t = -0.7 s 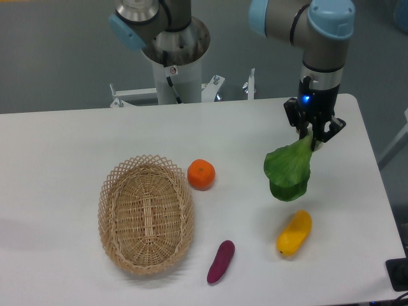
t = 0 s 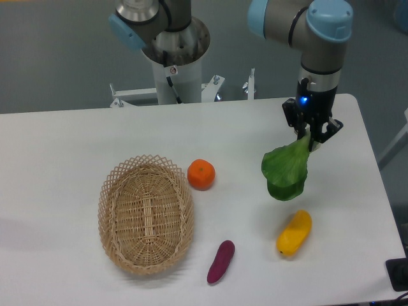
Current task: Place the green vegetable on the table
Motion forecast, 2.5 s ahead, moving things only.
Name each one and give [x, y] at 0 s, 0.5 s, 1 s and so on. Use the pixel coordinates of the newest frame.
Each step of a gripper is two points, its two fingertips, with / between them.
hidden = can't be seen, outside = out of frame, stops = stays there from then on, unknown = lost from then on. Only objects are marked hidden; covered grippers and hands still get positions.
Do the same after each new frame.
green leafy vegetable: [288, 167] [280, 163] [280, 157] [280, 159] [280, 161] [279, 164]
gripper: [312, 149]/[300, 142] [305, 147]/[295, 139] [308, 145]/[300, 136] [301, 150]/[294, 141] [309, 155]/[291, 134] [333, 156]/[309, 134]

